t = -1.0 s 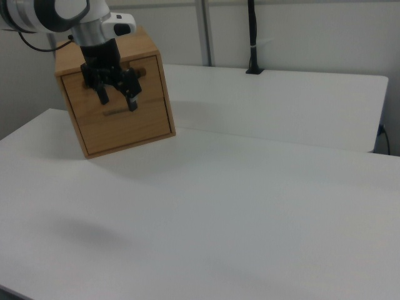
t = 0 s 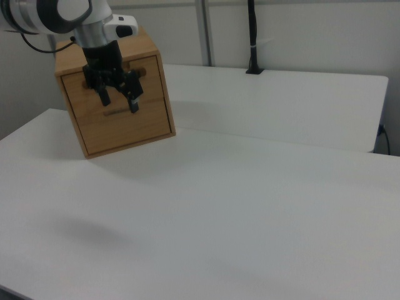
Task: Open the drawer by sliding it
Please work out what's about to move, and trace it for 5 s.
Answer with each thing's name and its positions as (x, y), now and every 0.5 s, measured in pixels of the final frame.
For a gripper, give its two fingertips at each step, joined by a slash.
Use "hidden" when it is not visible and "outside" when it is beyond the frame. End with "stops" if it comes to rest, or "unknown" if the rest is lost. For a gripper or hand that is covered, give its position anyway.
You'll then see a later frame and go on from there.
wooden drawer with black handle: (113, 84) (113, 84) (113, 84) (113, 84) (113, 84) (114, 85) (114, 86) (116, 92) (120, 99) (126, 104) (130, 107)
gripper: (134, 111)/(108, 105) (132, 110)/(118, 96) (118, 96)/(114, 74) (121, 89)/(117, 73) (118, 90)/(114, 75) (116, 88)/(114, 84) (116, 89)/(116, 86) (119, 97)/(119, 94) (124, 110)/(123, 108) (131, 115)/(130, 113) (142, 120)/(140, 118)

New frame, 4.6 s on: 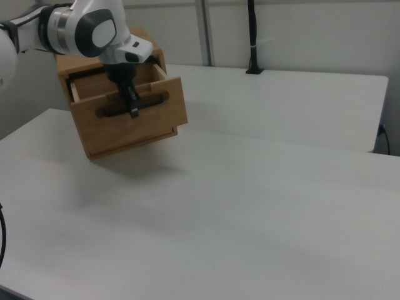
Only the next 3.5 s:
wooden drawer with black handle: (127, 105) (131, 107) (134, 110) (134, 112) stops
gripper: (135, 116)/(133, 115) (142, 120)/(141, 118) (147, 124)/(145, 123) (151, 136)/(143, 130) (155, 131)/(140, 118) (147, 110)/(133, 93) (133, 99)/(118, 83) (143, 103)/(117, 96)

